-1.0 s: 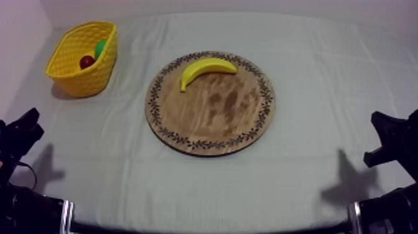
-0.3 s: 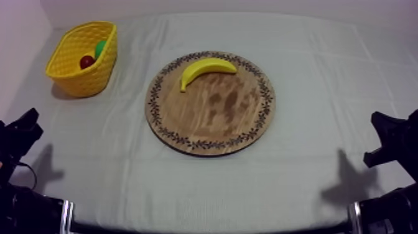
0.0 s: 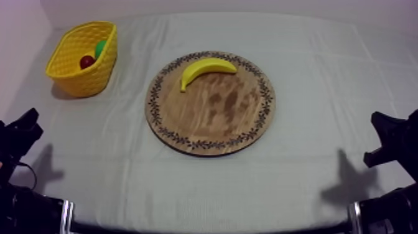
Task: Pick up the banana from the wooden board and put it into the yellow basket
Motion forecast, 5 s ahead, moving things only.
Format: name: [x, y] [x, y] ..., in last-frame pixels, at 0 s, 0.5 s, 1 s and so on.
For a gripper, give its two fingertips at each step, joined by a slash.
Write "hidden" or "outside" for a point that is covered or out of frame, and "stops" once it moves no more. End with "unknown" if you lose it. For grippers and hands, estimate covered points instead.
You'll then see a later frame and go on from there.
robot's left gripper: [34, 113]/[34, 113] [34, 113]/[34, 113] [34, 113]/[34, 113] [34, 113]/[35, 113] [36, 90]/[36, 90] [51, 42]/[52, 42] [104, 14]/[104, 14] [175, 15]/[175, 15] [182, 21]/[195, 40] [186, 37]/[201, 60] [192, 53]/[205, 75]

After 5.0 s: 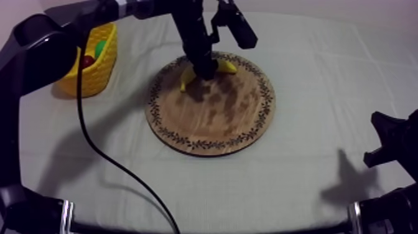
yellow banana: [206, 68] [204, 67] [201, 66] [125, 2] [74, 2] [88, 52] [80, 59] [85, 61] stops
dark red round fruit: [88, 63] hidden hidden [88, 63] [88, 63] [88, 63] [78, 64] stops
robot's left gripper: [192, 53]/[205, 75] [197, 59]/[206, 75] [193, 59]/[200, 66] outside outside [52, 5]/[74, 8] outside outside [24, 81]/[24, 81] [41, 116]/[41, 116] [40, 113]/[40, 113]

